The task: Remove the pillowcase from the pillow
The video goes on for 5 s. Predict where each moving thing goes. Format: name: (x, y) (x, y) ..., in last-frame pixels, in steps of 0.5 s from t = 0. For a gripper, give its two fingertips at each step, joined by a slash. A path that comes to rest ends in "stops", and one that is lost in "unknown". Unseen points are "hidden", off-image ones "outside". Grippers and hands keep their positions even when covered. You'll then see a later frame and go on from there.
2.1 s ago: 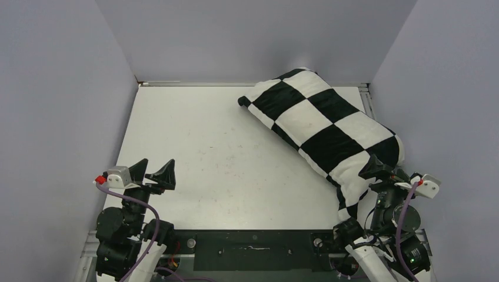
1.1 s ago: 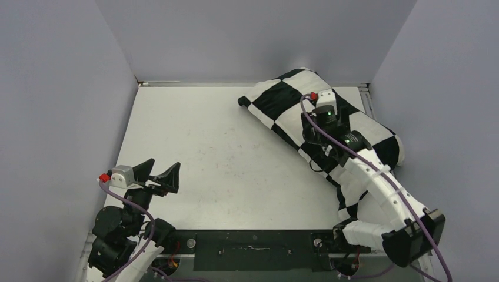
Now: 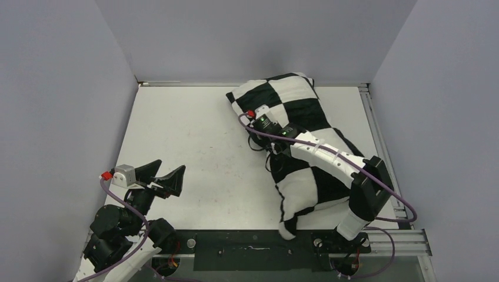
checkered pillowcase: (301, 148) (282, 160) (282, 160) (282, 160) (277, 160) (262, 161) (256, 161) (257, 160) (269, 152) (291, 133) (262, 150)
robot's left gripper: (161, 159)/(184, 164) (155, 158)/(179, 161) (173, 151)/(197, 149) (202, 142)/(224, 138) (222, 138)/(241, 134) (212, 139)/(233, 135) (205, 149)/(225, 144) (213, 157)/(231, 149) (226, 148)/(244, 140) (254, 126)/(271, 119) (209, 138)/(227, 131)
robot's right gripper: (277, 144)/(279, 143) (233, 156)/(253, 145) (294, 105)/(311, 112) (317, 124)/(328, 136) (297, 134)/(306, 145) (281, 132)/(290, 141) (280, 132)/(287, 142) (272, 137)/(273, 139) (276, 116)/(277, 117) (269, 104)/(270, 104) (233, 144)/(236, 143)

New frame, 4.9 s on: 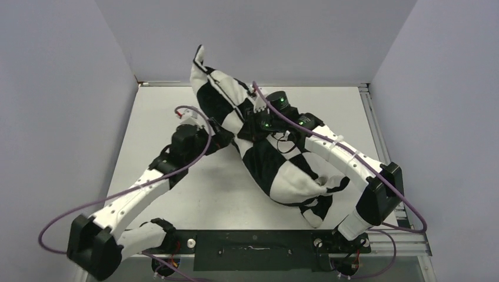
checkered pillowcase: (265, 144) (248, 180) (257, 174) (278, 153) (281, 142) (281, 142) (281, 142) (273, 141) (261, 138) (256, 138) (257, 138)
robot's left gripper: (217, 141)/(234, 134) (158, 143)/(182, 140) (151, 146)/(177, 142) (150, 146)/(176, 142) (167, 139)/(192, 137) (194, 105)/(216, 100) (209, 103)/(227, 98) (205, 133)/(219, 125) (225, 168)/(240, 165) (212, 159)/(232, 157) (184, 145)/(201, 133)
robot's right gripper: (238, 137)/(240, 136) (221, 186)/(236, 172) (248, 192)/(265, 177) (277, 156)/(299, 148) (287, 136)/(311, 134) (307, 147)/(331, 151) (307, 160)/(330, 166) (298, 149)/(321, 153) (292, 110)/(313, 114) (290, 108)/(310, 110) (282, 139)/(302, 140)

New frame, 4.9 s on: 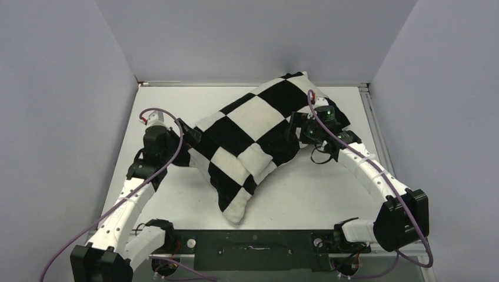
checkered pillowcase: (256, 138) (263, 139) (271, 140) (274, 140) (274, 140) (274, 140) (276, 139) stops
robot's left gripper: (182, 145)/(199, 133) (203, 150)/(216, 141) (227, 164)/(241, 158) (203, 147)/(221, 140) (212, 153)/(231, 150) (222, 160)/(242, 162) (232, 152)/(252, 159) (265, 134)/(281, 150) (286, 140)/(297, 158) (287, 157)/(291, 166) (284, 183)/(285, 185)
robot's right gripper: (284, 134)/(304, 136) (279, 146)/(297, 149) (293, 133)/(313, 138) (294, 136)/(315, 139) (260, 154)/(282, 146) (270, 150)/(292, 143) (291, 136)/(293, 135) stops

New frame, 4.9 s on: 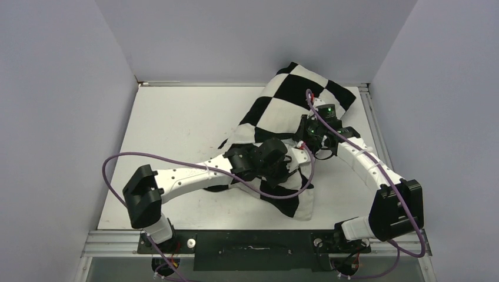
robot's left gripper: (285, 179)/(286, 181) (281, 195)/(281, 196) (278, 193)/(279, 194) (277, 193)/(278, 194) (277, 193)/(278, 194) (277, 193)/(278, 194) (275, 192)/(276, 194) (275, 193)/(276, 194) (273, 192)/(274, 194) (272, 192)/(273, 193) (270, 188)/(280, 199)
robot's right gripper: (294, 138)/(295, 138) (293, 138)/(295, 138) (291, 139)/(302, 139) (284, 166)/(295, 164) (275, 172)/(288, 171) (269, 176)/(283, 174) (263, 168)/(264, 168) (254, 153)/(256, 154) (260, 143)/(262, 143) (263, 130)/(264, 131) (268, 135)/(269, 135)

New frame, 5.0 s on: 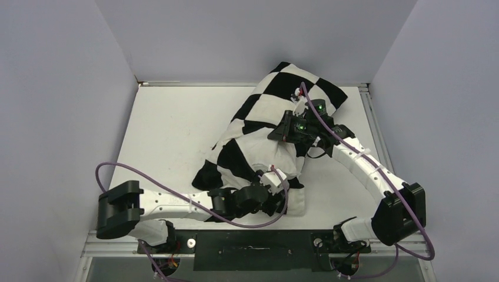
checkered pillowcase: (271, 139) (274, 139) (274, 139) (274, 139) (274, 139) (274, 139) (274, 139) (276, 140) (283, 138) stops
white pillow: (276, 138) (280, 138) (280, 138) (280, 138) (280, 138) (280, 138) (280, 138) (281, 138) (287, 135) stops
robot's left gripper: (269, 187)/(281, 200) (235, 160)/(257, 164) (226, 160)/(245, 158) (232, 167)/(232, 167) (231, 167)/(232, 167) (232, 168)/(232, 168) (232, 169)/(233, 169) (229, 175)/(229, 174) (224, 177)/(225, 177) (226, 177)/(227, 176) (234, 151)/(237, 150)
robot's right gripper: (269, 136)/(270, 136) (277, 148)/(279, 148) (278, 151)/(280, 151) (274, 155)/(280, 154) (237, 163)/(250, 152) (242, 163)/(260, 153) (241, 165)/(262, 154) (255, 157)/(257, 156) (274, 146)/(276, 145) (269, 151)/(271, 150) (266, 143)/(267, 143)

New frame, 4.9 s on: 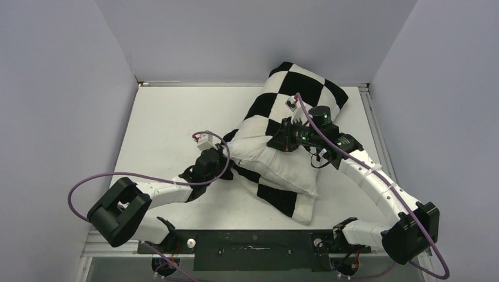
white pillow: (288, 135) (284, 137) (282, 139) (281, 140) (280, 140) (276, 142) (268, 145) (264, 146) stops
robot's left gripper: (234, 154)/(235, 153) (213, 154)/(229, 145) (192, 156)/(210, 147) (214, 158)/(234, 154) (228, 163)/(229, 163) (222, 164)/(223, 163) (207, 162)/(208, 162) (190, 153)/(201, 150) (207, 148)/(232, 150) (245, 161)/(270, 172) (246, 169)/(268, 179)
robot's right gripper: (267, 144)/(268, 143) (262, 152)/(268, 149) (260, 135)/(275, 126) (235, 133)/(251, 120) (230, 146)/(243, 131) (245, 123)/(246, 122) (261, 106)/(263, 106) (244, 114)/(252, 111) (267, 117)/(288, 112) (293, 133)/(315, 132) (291, 151)/(312, 149)

